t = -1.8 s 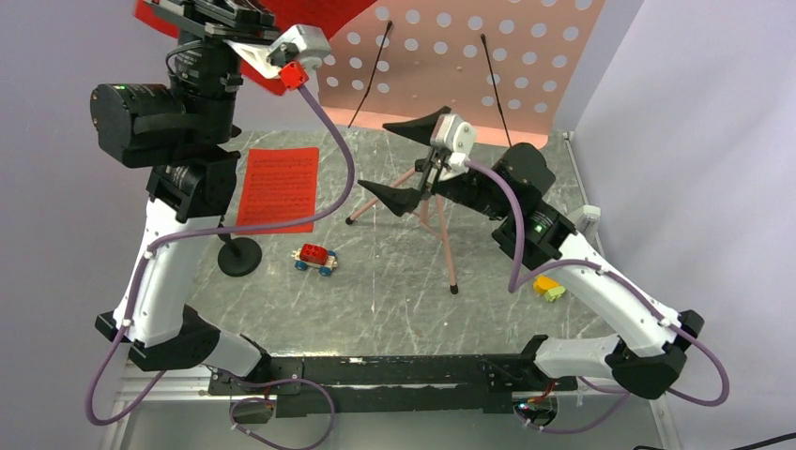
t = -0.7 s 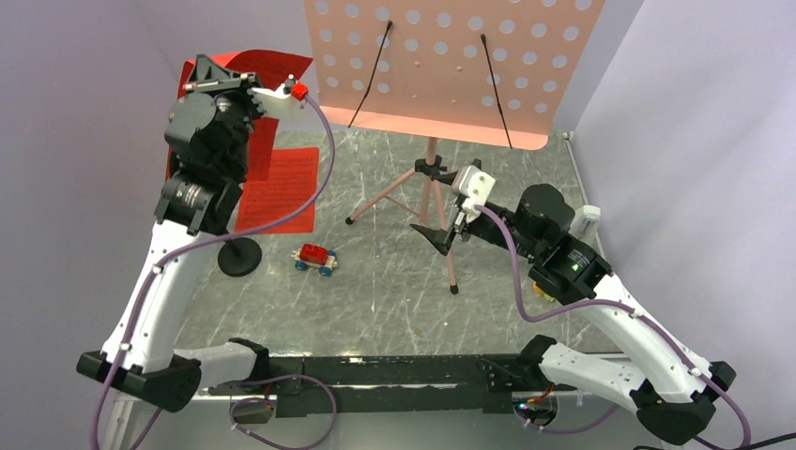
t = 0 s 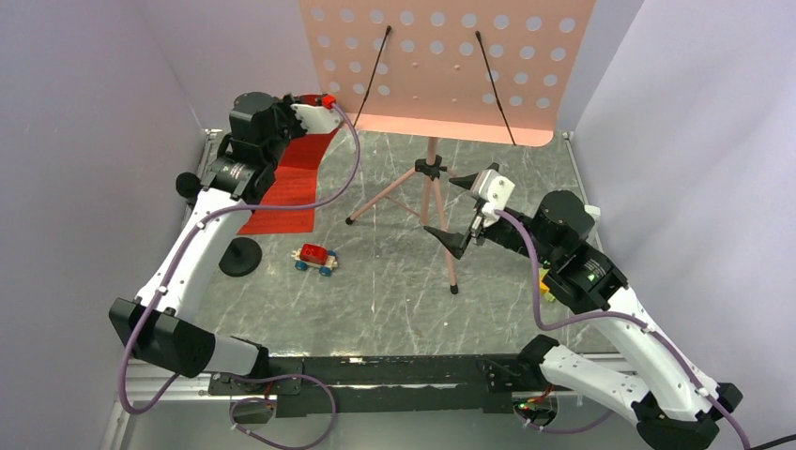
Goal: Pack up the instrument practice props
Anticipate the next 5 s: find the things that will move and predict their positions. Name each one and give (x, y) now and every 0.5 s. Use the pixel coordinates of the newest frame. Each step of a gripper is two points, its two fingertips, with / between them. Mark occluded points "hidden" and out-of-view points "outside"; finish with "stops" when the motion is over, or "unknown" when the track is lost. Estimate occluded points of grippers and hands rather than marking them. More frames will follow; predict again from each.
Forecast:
red sheet music page: (295, 152) (308, 172) (312, 187) (299, 187) (287, 188) (277, 188) stops
pink tripod music stand: (442, 112) (442, 113) (443, 114) (443, 114) (443, 114) (443, 114) (443, 114) (443, 114) (442, 115) (432, 120) (422, 127)
robot's left gripper: (279, 100)/(279, 100) (283, 129)/(283, 129) (272, 150)/(272, 150) (282, 158)/(282, 158) (266, 158)/(266, 158) (250, 151)/(250, 151) (256, 151)/(256, 151) (246, 141)/(265, 158) (280, 162)/(302, 183) (350, 197)/(367, 216) (356, 179)/(373, 199)
robot's right gripper: (426, 224)/(449, 180) (433, 229)/(455, 186) (429, 231)/(449, 188) (430, 231)/(451, 188) (433, 229)/(454, 187) (434, 225)/(456, 184) (434, 221)/(455, 181) (437, 221)/(458, 179) (454, 266)/(469, 224) (436, 256)/(450, 227) (414, 270)/(420, 246)

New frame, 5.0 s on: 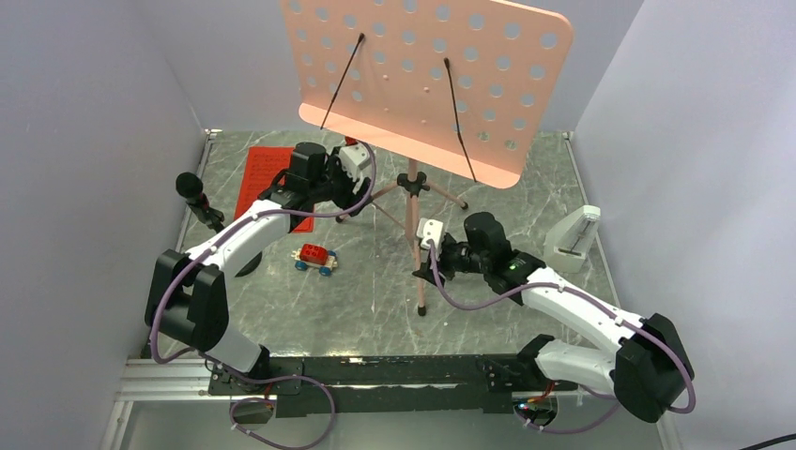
pink tripod music stand: (422, 129) (422, 129) (422, 129) (422, 129) (421, 130) (417, 132) (421, 131) (426, 130) (434, 128) (442, 127) (442, 128)
robot's left gripper: (356, 179)/(373, 199) (351, 190)/(366, 212) (346, 213)/(360, 234) (351, 222)/(362, 244) stops
robot's right gripper: (413, 272)/(419, 248) (448, 250)/(466, 231) (449, 193)/(453, 202) (428, 185)/(427, 197) (422, 182)/(421, 191) (422, 185)/(422, 186) (432, 174)/(429, 182) (421, 189)/(419, 194) (425, 193)/(425, 193) (432, 186)/(432, 185) (435, 184)/(435, 183)

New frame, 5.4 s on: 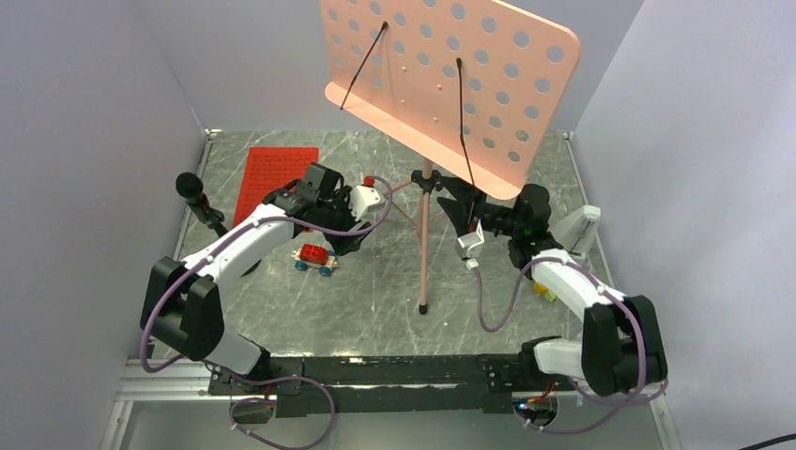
pink tripod music stand: (443, 129) (443, 129) (443, 129) (443, 129) (443, 129) (443, 132) (436, 133) (442, 131) (444, 120) (446, 112) (446, 112)
robot's left gripper: (348, 224)/(359, 248) (354, 222)/(365, 246) (353, 233)/(363, 257) (346, 238)/(356, 262) (345, 238)/(355, 262) (344, 239)/(354, 263) (343, 242)/(353, 265) (349, 234)/(359, 258) stops
robot's right gripper: (437, 199)/(439, 181) (464, 227)/(483, 197) (455, 222)/(469, 222) (441, 192)/(441, 201) (435, 188)/(435, 189) (436, 190)/(436, 189) (436, 186)/(436, 184) (457, 206)/(466, 181) (465, 205)/(487, 197) (455, 205)/(470, 208) (465, 205)/(479, 216)

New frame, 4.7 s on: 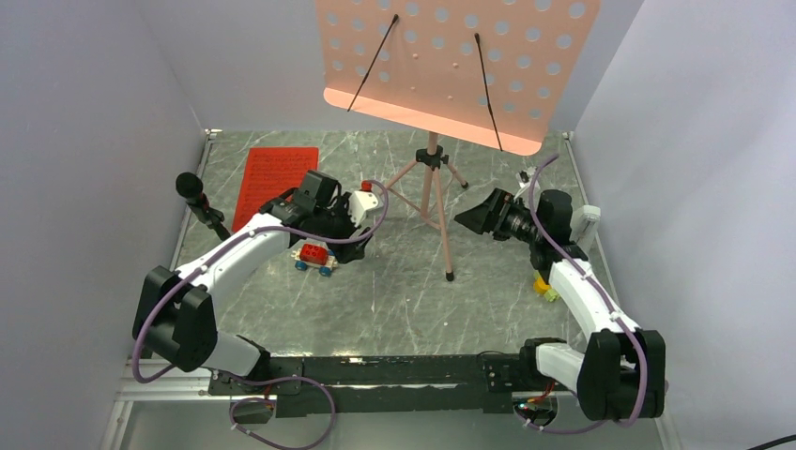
robot's right gripper: (457, 216)/(474, 221) (461, 184)/(469, 199) (443, 166)/(448, 173) (442, 168)/(446, 175) (446, 159)/(450, 164) (445, 164)/(450, 169) (458, 164)/(464, 174) (444, 150)/(451, 162) (444, 155)/(450, 166) (444, 162)/(450, 172) (454, 168)/(461, 179)

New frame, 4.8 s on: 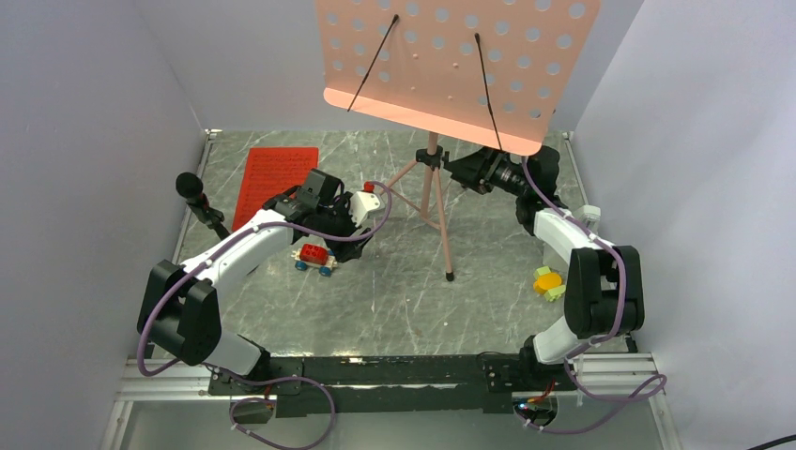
pink tripod music stand: (446, 112) (446, 112) (446, 112) (446, 112) (446, 112) (446, 112) (446, 113) (446, 117) (444, 123) (438, 128) (439, 128)
robot's left gripper: (349, 232)/(361, 255) (349, 232)/(361, 255) (349, 232)/(361, 256) (349, 232)/(361, 256) (349, 232)/(361, 256) (349, 232)/(361, 256) (349, 233)/(360, 257) (356, 202)/(367, 229) (366, 184)/(382, 211) (383, 177)/(398, 204) (403, 148)/(419, 178)
robot's right gripper: (446, 165)/(453, 174) (463, 161)/(470, 176) (445, 151)/(452, 165) (445, 153)/(452, 165) (444, 154)/(451, 166) (444, 164)/(450, 175) (459, 157)/(465, 167) (459, 161)/(469, 159) (456, 195)/(472, 181) (456, 207)/(474, 188) (467, 249)/(484, 228)

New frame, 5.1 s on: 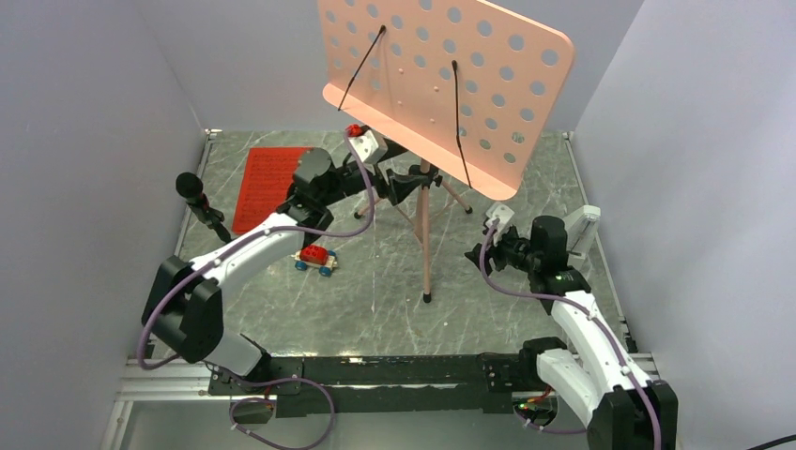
pink tripod music stand: (439, 128) (440, 128) (441, 128) (445, 128) (441, 127) (407, 139) (408, 179) (425, 209) stops
robot's left gripper: (412, 149)/(428, 177) (431, 142)/(445, 164) (436, 147)/(440, 153) (437, 144)/(441, 150) (440, 135)/(446, 142) (414, 169)/(421, 176) (412, 197)/(419, 200) (430, 215)/(430, 215) (417, 209)/(428, 217) (381, 272)/(390, 279) (408, 303)/(412, 309)
robot's right gripper: (466, 253)/(482, 232) (439, 263)/(451, 238) (415, 268)/(429, 247) (424, 263)/(426, 262) (450, 281)/(452, 277) (447, 304)/(448, 301) (434, 297)/(436, 295) (418, 273)/(418, 273) (419, 248)/(425, 245) (438, 263)/(448, 262) (436, 266)/(436, 266)

